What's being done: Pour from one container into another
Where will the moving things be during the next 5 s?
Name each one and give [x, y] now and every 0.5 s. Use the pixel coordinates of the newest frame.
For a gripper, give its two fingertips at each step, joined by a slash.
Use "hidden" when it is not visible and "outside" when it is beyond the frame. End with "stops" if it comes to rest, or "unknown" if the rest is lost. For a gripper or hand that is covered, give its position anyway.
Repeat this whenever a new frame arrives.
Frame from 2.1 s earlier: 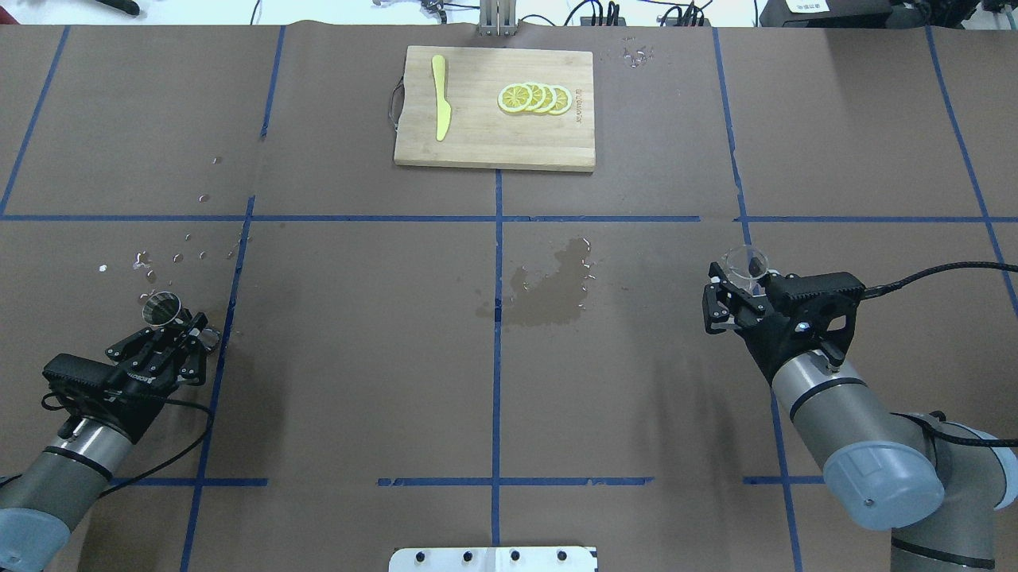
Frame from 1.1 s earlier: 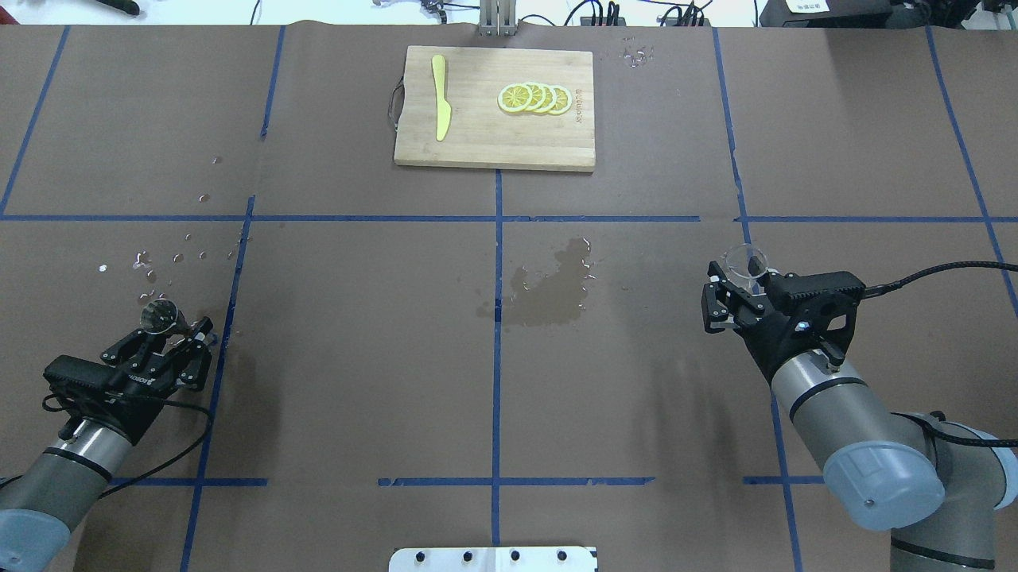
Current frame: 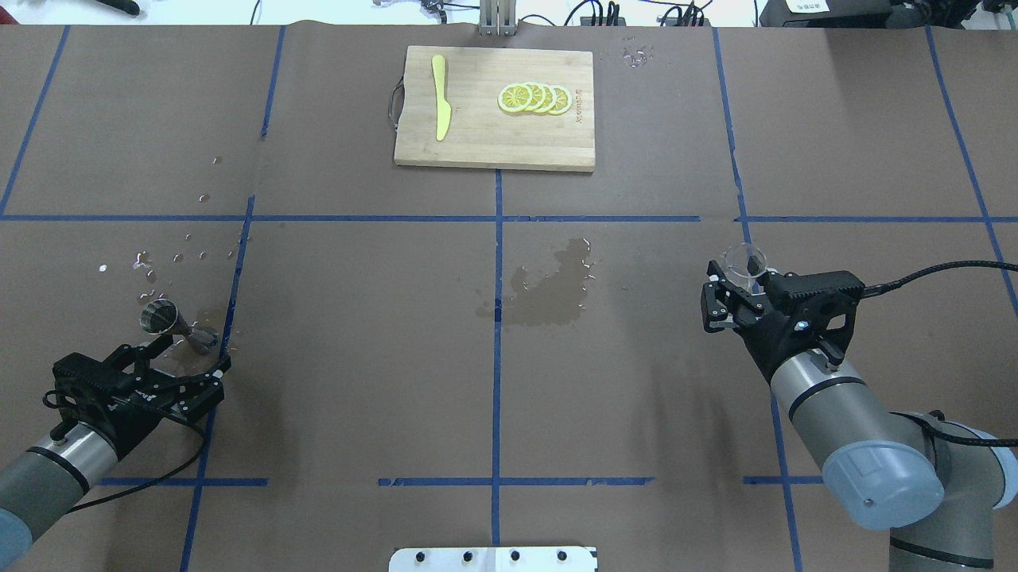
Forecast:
clear glass cup: [743, 267] [745, 266] [748, 265] [750, 264] [760, 275] [769, 290] [777, 305] [782, 316] [783, 319] stops
robot's left gripper: [175, 338]/[229, 360] [153, 355]/[206, 380] [98, 348]/[150, 382] [17, 311]/[69, 344] outside/[20, 306] outside/[8, 315] outside outside outside stops
robot's right gripper: [712, 265]/[747, 261] [712, 266]/[747, 261] [715, 263]/[750, 259] [720, 259]/[755, 257] [734, 263]/[767, 263] [744, 278]/[777, 277] [755, 297]/[787, 295] [758, 307]/[789, 305] stops

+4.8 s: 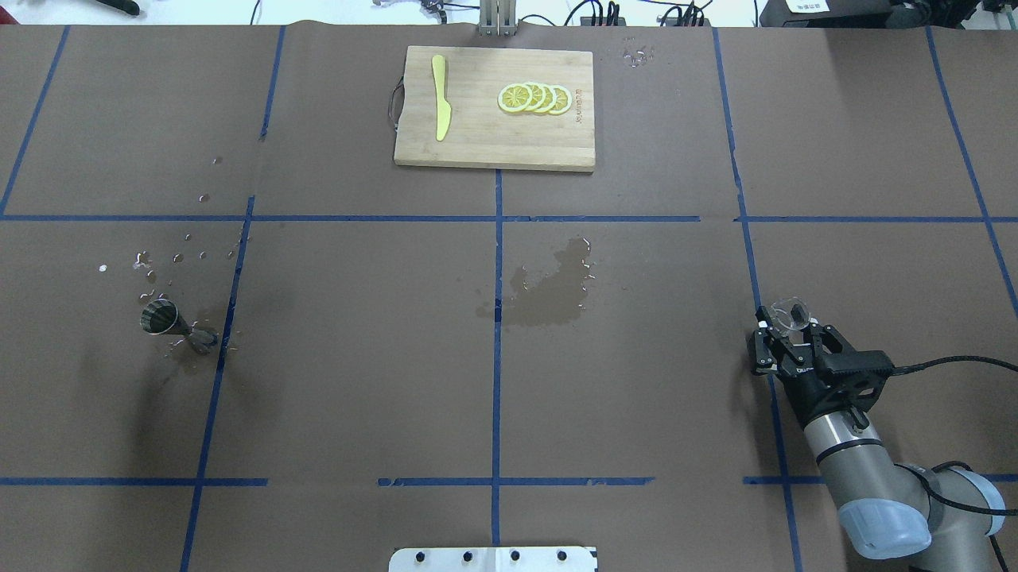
robot's right gripper: [761, 309]/[792, 307] [764, 312]/[794, 310] [763, 313]/[795, 310] [759, 316]/[798, 313] [749, 321]/[802, 315] [766, 331]/[823, 321] [787, 344]/[845, 330] [823, 322]/[882, 312] [935, 287]/[997, 270] outside outside

